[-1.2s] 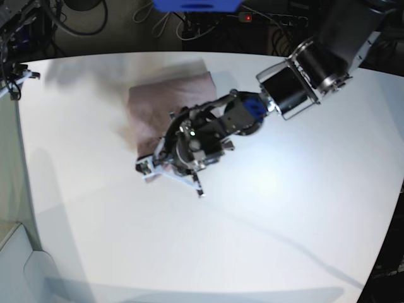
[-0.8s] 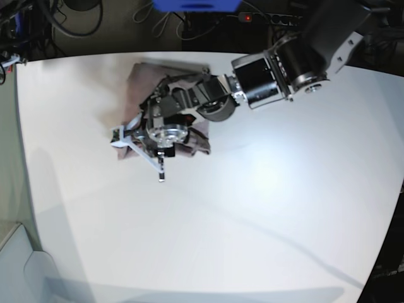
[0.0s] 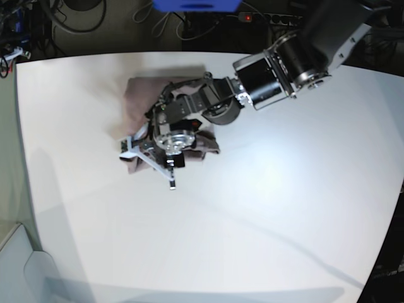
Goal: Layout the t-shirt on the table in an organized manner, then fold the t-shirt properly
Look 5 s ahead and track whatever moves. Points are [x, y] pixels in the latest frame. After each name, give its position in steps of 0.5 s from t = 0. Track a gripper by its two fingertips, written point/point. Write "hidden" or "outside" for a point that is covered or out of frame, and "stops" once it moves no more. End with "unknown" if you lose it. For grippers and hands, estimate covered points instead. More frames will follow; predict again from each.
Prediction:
robot's left gripper: [165, 159]/[165, 150] [174, 200]/[167, 172] [260, 232]/[244, 218] [358, 136]/[358, 136] [397, 85]/[397, 85] [394, 79]/[394, 79] [358, 59]/[358, 59] [276, 31]/[276, 31] outside [218, 1]/[218, 1] [234, 0]/[234, 0]
robot's right gripper: [6, 69]/outside [10, 69]/outside [65, 98]/[59, 97] [172, 112]/[171, 112] [199, 90]/[198, 91] [192, 86]/[192, 87] [143, 66]/[142, 66] [103, 29]/[102, 29] [113, 8]/[113, 8] [129, 13]/[129, 13] [134, 9]/[133, 9]

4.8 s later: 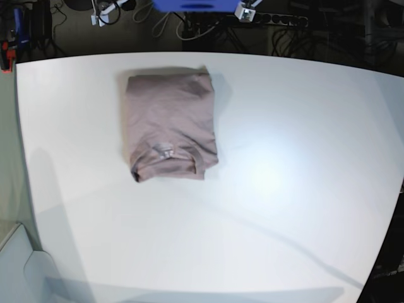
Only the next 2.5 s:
robot's left gripper: [227, 1]/[227, 1] [235, 31]/[235, 31] [239, 16]/[239, 16] [256, 6]/[256, 6] [262, 16]/[262, 16] [270, 17]/[270, 17]
robot's right gripper: [134, 8]/[133, 8] [134, 9]/[134, 9] [134, 10]/[134, 9] [134, 14]/[134, 14] [134, 26]/[134, 26] [125, 12]/[125, 12]

